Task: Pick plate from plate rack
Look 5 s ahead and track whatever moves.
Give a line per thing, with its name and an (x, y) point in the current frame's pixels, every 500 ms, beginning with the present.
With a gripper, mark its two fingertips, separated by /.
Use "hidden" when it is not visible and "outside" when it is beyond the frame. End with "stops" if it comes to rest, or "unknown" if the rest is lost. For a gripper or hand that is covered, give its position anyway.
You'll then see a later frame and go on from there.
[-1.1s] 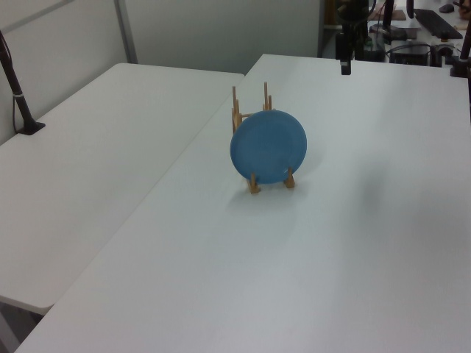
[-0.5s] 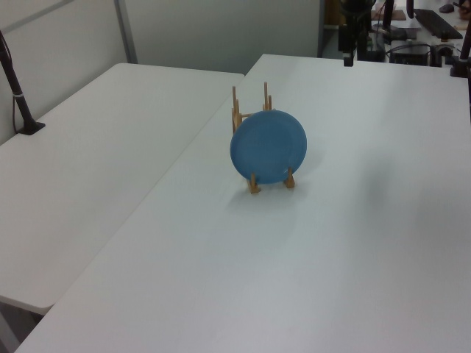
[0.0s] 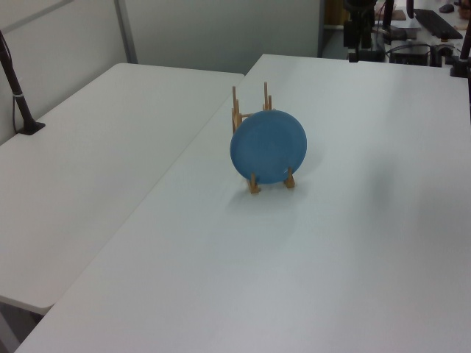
blue plate: (269, 147) (269, 147) (269, 147) (269, 147) (269, 147) (269, 147) (261, 145) (260, 141) (260, 130) (262, 121) (274, 102)
gripper: (366, 50)/(354, 63) (360, 53)/(349, 66) (313, 54)/(305, 71) (285, 75)/(282, 94) (271, 92)/(267, 113) (269, 100)/(267, 118) (265, 110)/(264, 113) (264, 107)/(264, 110) (263, 90)/(262, 92) (262, 86)/(262, 89) (279, 74)/(279, 75)

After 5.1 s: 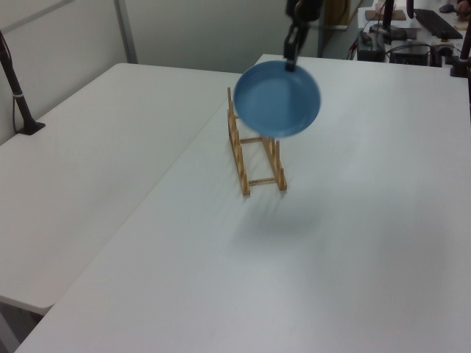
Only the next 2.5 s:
blue plate: (277, 99) (339, 118) (350, 134) (355, 143) stops
gripper: (292, 69)/(291, 71) (344, 94)/(343, 95) (351, 123)/(351, 124) (367, 120)/(366, 125) (361, 95)/(353, 109) (371, 61)/(362, 76)

